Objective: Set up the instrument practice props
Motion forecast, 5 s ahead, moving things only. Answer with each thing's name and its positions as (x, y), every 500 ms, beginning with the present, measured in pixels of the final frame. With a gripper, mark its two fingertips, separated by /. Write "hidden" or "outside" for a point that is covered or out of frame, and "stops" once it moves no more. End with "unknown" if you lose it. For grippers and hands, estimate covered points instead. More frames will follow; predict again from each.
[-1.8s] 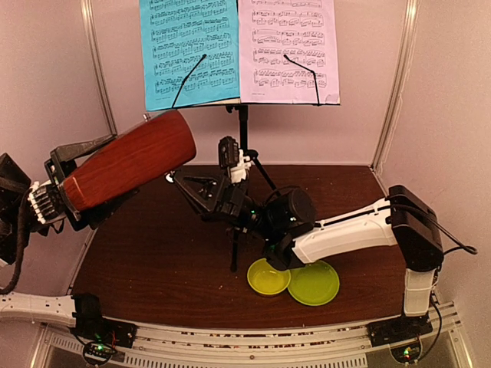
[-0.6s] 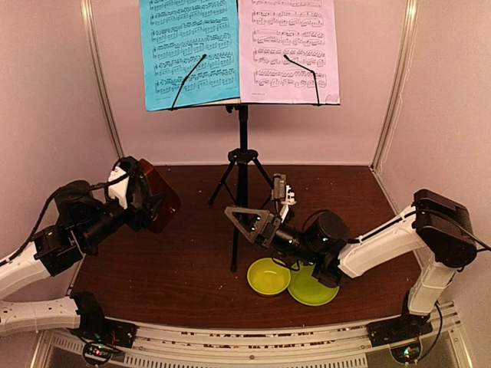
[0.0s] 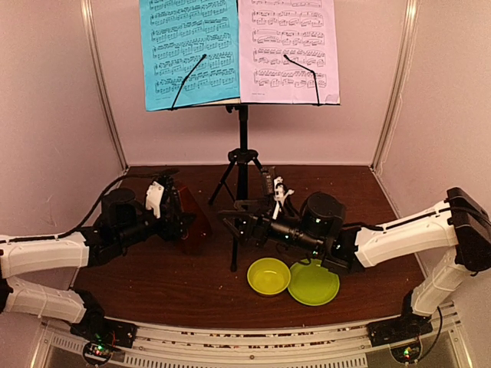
red-brown wooden metronome: (189, 219) (199, 233) (200, 238) (202, 241) (203, 242) (202, 242) (202, 242) (201, 243) (200, 244) (200, 245) (206, 246)
clear plastic metronome cover: (180, 217) (191, 226) (190, 230) (189, 232) (189, 233) (189, 233) (188, 233) (186, 234) (185, 234) (185, 235) (192, 237)
robot's left gripper: (177, 203)/(194, 214) (191, 214)/(206, 225) (197, 217)/(210, 230) (193, 204)/(209, 223) (187, 208)/(198, 223) (188, 209)/(195, 221) (187, 209)/(193, 219) (184, 210)/(190, 220) (184, 209)/(189, 218) (182, 209)/(187, 217) (186, 211)/(193, 220)
robot's right gripper: (219, 214)/(235, 204) (219, 213)/(239, 202) (217, 204)/(239, 193) (213, 204)/(236, 193) (200, 200)/(224, 191) (194, 205)/(218, 196) (195, 212)/(218, 203) (195, 213)/(217, 204) (196, 213)/(217, 204) (197, 211)/(217, 203) (201, 209)/(222, 201)

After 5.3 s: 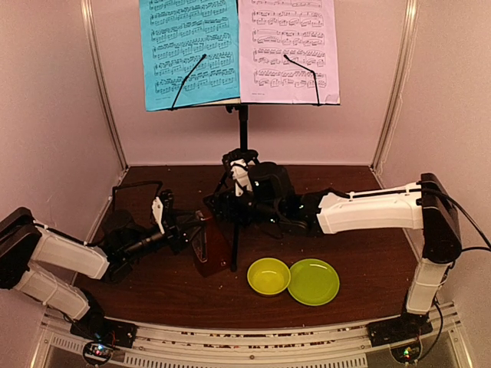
red-brown wooden metronome: (211, 248) (210, 248) (210, 248) (210, 248) (210, 248) (210, 248) (210, 248) (210, 248) (195, 246) (199, 247) (204, 248)
clear plastic metronome cover: (199, 238) (199, 238) (199, 238) (199, 238) (199, 238) (199, 238) (199, 238) (197, 239) (182, 237) (186, 238) (192, 239)
robot's left gripper: (197, 212)/(204, 221) (192, 206)/(201, 218) (191, 209)/(200, 224) (198, 211)/(204, 222) (196, 209)/(203, 222) (198, 212)/(204, 226) (198, 216)/(202, 224) (195, 215)/(199, 224) (177, 211)/(183, 220) (181, 213)/(187, 222) (193, 216)/(198, 225)
robot's right gripper: (205, 201)/(227, 193) (205, 203)/(227, 195) (206, 209)/(227, 201) (206, 210)/(227, 203) (207, 211)/(227, 204) (207, 211)/(227, 204) (207, 211)/(228, 204) (206, 212)/(226, 205) (212, 235)/(232, 226) (211, 225)/(232, 216) (199, 194)/(220, 186)

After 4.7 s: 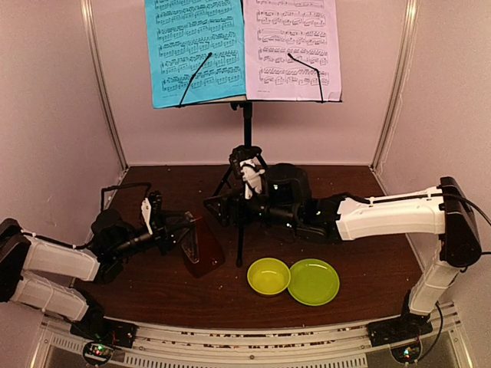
clear plastic metronome cover: (190, 238) (194, 239) (195, 238) (192, 235) (184, 225) (171, 220) (166, 218) stops
robot's left gripper: (188, 215)/(193, 224) (193, 216)/(198, 225) (193, 214)/(198, 223) (191, 216)/(196, 225) (180, 207)/(187, 216) (167, 192)/(177, 194) (168, 198)/(178, 200) (160, 193)/(174, 195) (167, 190)/(178, 193) (183, 217)/(191, 220) (185, 234)/(191, 237)
robot's right gripper: (205, 203)/(227, 194) (198, 212)/(219, 203) (200, 214)/(220, 206) (200, 216)/(219, 208) (201, 218)/(220, 209) (200, 216)/(219, 207) (198, 217)/(219, 206) (196, 213)/(219, 201) (213, 223)/(232, 211) (224, 259)/(231, 253) (219, 251)/(226, 245)

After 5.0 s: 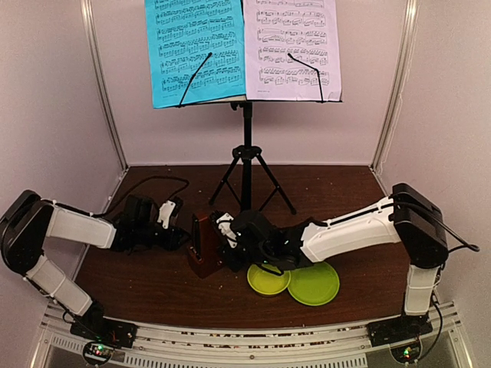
red-brown wooden metronome: (208, 248) (205, 243) (205, 241) (210, 242) (213, 242) stops
robot's left gripper: (185, 234)/(191, 237) (184, 242)/(189, 245) (184, 239)/(190, 242) (187, 239)/(193, 242) (191, 242)/(196, 246) (191, 242)/(196, 245) (191, 242)/(196, 245) (191, 242)/(196, 245) (191, 240)/(197, 244) (189, 237)/(196, 241) (183, 230)/(191, 235)
robot's right gripper: (219, 251)/(226, 245) (218, 244)/(226, 237) (218, 238)/(237, 221) (203, 234)/(224, 217) (201, 228)/(220, 215) (208, 225)/(224, 216) (210, 223)/(220, 218) (216, 230)/(225, 225) (211, 229)/(227, 220) (210, 223)/(229, 214) (234, 231)/(252, 222)

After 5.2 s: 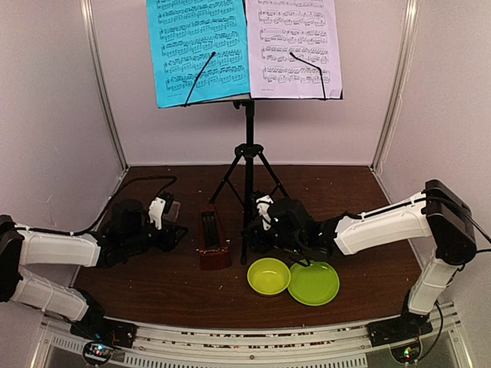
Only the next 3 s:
robot's left gripper: (179, 226)/(187, 230) (155, 216)/(165, 217) (141, 182)/(152, 182) (136, 182)/(161, 185) (137, 187)/(163, 187) (140, 198)/(166, 196) (133, 199)/(159, 195)
robot's right gripper: (243, 234)/(261, 225) (244, 212)/(267, 203) (264, 182)/(290, 176) (305, 173)/(329, 172) (327, 195)/(349, 196) (325, 212)/(348, 214) (323, 214)/(345, 216)

